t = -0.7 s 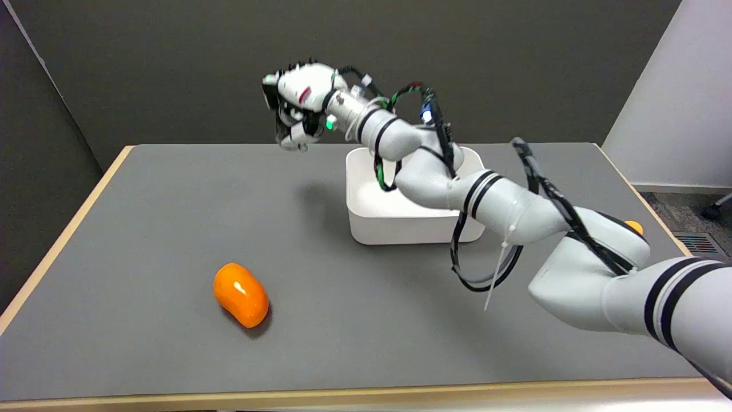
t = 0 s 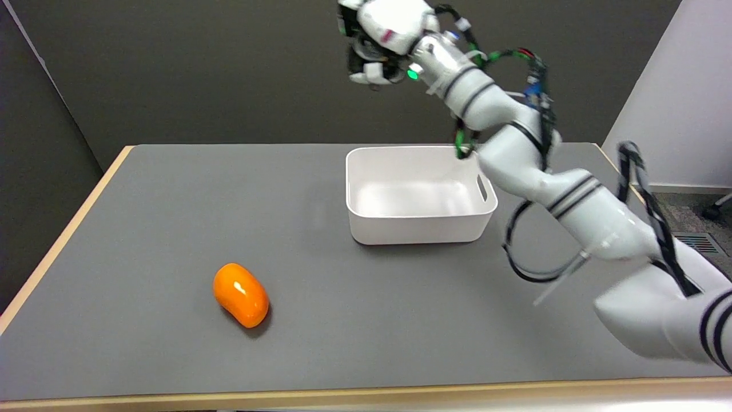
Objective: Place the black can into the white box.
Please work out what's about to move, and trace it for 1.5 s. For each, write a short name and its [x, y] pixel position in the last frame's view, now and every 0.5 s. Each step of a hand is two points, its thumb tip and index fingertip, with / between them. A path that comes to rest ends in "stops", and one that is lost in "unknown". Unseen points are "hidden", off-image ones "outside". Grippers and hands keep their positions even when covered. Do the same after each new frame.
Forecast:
black can: [367, 53] [431, 99] [445, 142] [440, 173]
white robot hand: [351, 78]/[347, 34] [418, 120]/[417, 81] [435, 160]/[435, 123] [431, 189]/[431, 153]

